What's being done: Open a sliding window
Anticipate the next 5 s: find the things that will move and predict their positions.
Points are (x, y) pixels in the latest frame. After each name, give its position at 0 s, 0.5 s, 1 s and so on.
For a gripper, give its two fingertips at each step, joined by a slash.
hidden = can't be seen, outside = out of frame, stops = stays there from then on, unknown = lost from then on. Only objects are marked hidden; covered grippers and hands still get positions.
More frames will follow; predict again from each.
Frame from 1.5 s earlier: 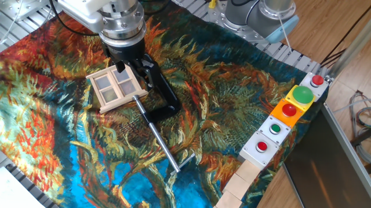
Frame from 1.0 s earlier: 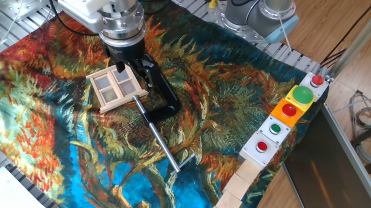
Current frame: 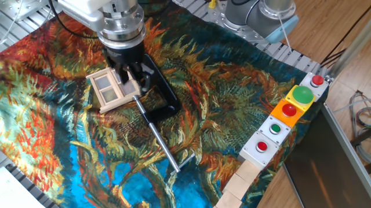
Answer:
gripper: (135, 87)/(135, 87) (132, 93)/(131, 93) (132, 92)/(131, 92) (125, 89)/(124, 88) (121, 88)/(121, 88) (122, 88)/(121, 88) (121, 91)/(120, 90) (117, 94)/(117, 94) (115, 94)/(115, 94) (107, 89)/(107, 89) (107, 88)/(107, 88)

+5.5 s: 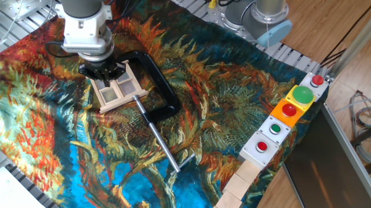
gripper: (109, 84)/(108, 84) (109, 84)/(109, 84) (110, 89)/(109, 89) (110, 92)/(110, 92) (110, 92)/(110, 92) (110, 93)/(109, 93) (108, 91)/(108, 91) (109, 91)/(109, 91) stops

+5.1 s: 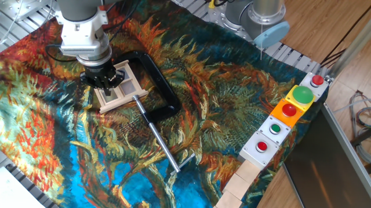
gripper: (110, 94)/(109, 94) (109, 94)/(109, 94) (109, 94)/(108, 94) (109, 93)/(108, 93) (109, 93)/(109, 93) (109, 92)/(109, 92) (109, 90)/(108, 90) (108, 89)/(108, 89) (108, 86)/(108, 86) (108, 84)/(108, 84) (108, 83)/(108, 83)

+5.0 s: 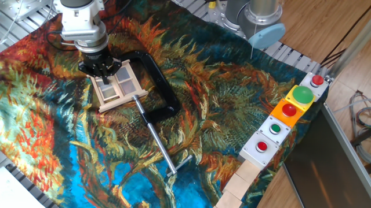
gripper: (108, 83)/(108, 83) (109, 83)/(108, 83) (110, 85)/(109, 85) (110, 88)/(110, 88) (111, 91)/(111, 91) (111, 94)/(111, 94) stops

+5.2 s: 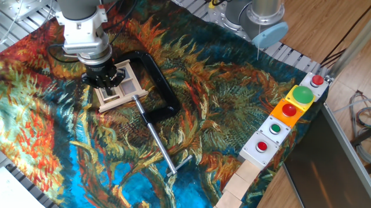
gripper: (111, 94)/(111, 94) (111, 93)/(111, 93) (111, 91)/(110, 91) (111, 88)/(110, 88) (111, 85)/(110, 85) (111, 85)/(111, 85) (112, 90)/(111, 90) (112, 96)/(111, 96) stops

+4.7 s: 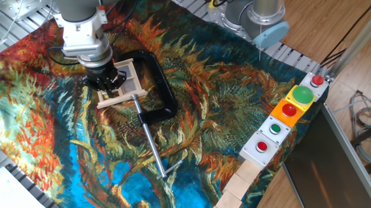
gripper: (112, 96)/(112, 96) (113, 96)/(113, 96) (113, 96)/(113, 96) (113, 95)/(113, 95) (113, 94)/(112, 94) (113, 92)/(112, 92) (113, 91)/(113, 91) (114, 89)/(113, 89) (114, 87)/(114, 87) (114, 87)/(114, 87) (114, 90)/(114, 90)

